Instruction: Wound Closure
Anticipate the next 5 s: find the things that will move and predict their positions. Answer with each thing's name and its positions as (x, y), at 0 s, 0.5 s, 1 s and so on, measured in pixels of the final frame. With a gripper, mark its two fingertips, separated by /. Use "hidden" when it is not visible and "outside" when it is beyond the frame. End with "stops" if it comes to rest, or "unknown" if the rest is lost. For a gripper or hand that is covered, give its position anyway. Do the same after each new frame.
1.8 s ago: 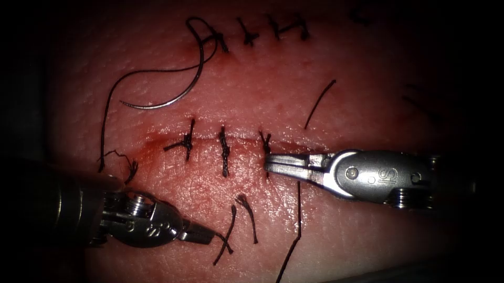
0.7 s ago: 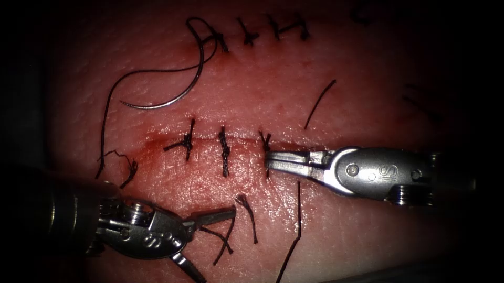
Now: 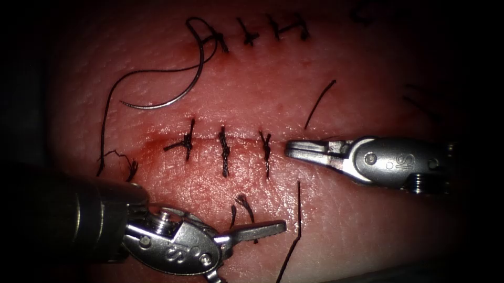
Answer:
black suture thread: (299, 231) (299, 231) (297, 231) (291, 228) (279, 225) (272, 220) (273, 217) (276, 215) (285, 211) (294, 207) (299, 203)
left gripper: (285, 226)/(239, 282) (303, 229)/(267, 282) (312, 244)/(295, 276) (308, 250)/(303, 262) (307, 228)/(301, 240) (307, 211)/(302, 224) (309, 207)/(304, 219) (312, 206)/(307, 219) (314, 208)/(308, 223) (316, 210)/(309, 228) (322, 213)/(306, 246)
right gripper: (287, 145)/(286, 153) (318, 153)/(317, 161) (338, 160)/(337, 167) (339, 155)/(332, 188) (322, 170)/(315, 222) (300, 184)/(295, 239) (284, 188)/(278, 242) (275, 189)/(268, 239) (291, 175)/(286, 209) (307, 160)/(305, 179) (317, 144)/(317, 154)

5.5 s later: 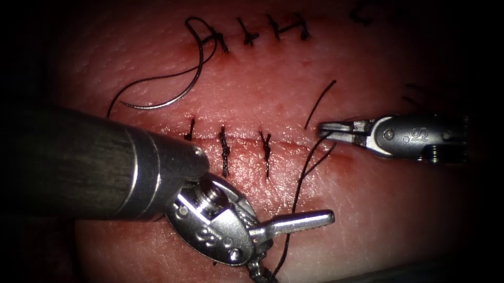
black suture thread: (297, 198) (300, 199) (304, 201) (304, 204) (276, 201) (234, 181) (219, 153) (215, 137) (218, 130) (220, 123) (230, 145)
left gripper: (333, 217)/(296, 282) (326, 242)/(293, 282) (317, 267)/(292, 282) (300, 282)/(294, 282) (259, 269)/(253, 274) (207, 230)/(203, 243) (186, 191)/(185, 203) (185, 166)/(186, 179) (179, 170)/(180, 183) (173, 174)/(175, 187) (198, 198)/(198, 211)
right gripper: (319, 126)/(319, 134) (318, 122)/(318, 130) (318, 119)/(317, 126) (318, 119)/(318, 127) (320, 134)/(320, 142) (321, 164)/(321, 173) (319, 195)/(319, 205) (328, 207)/(327, 217) (371, 173)/(370, 183) (413, 139)/(413, 149) (345, 82)/(344, 92)

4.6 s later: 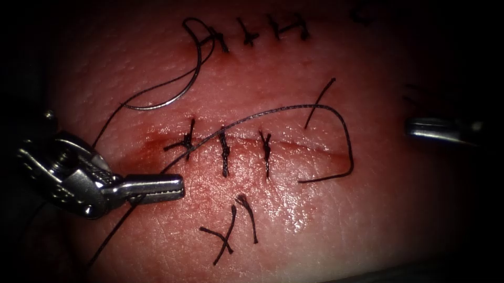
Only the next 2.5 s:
black suture thread: (223, 129) (232, 149) (235, 137) (236, 142) (236, 147) (236, 151)
left gripper: (183, 181)/(184, 193) (202, 203)/(202, 215) (209, 183)/(209, 197) (224, 178)/(224, 191) (239, 173)/(238, 186) (250, 169)/(250, 181)
right gripper: (408, 122)/(407, 131) (329, 72)/(328, 82) (266, 86)/(266, 96) (261, 96)/(261, 106) (256, 106)/(255, 116) (252, 113)/(251, 123)

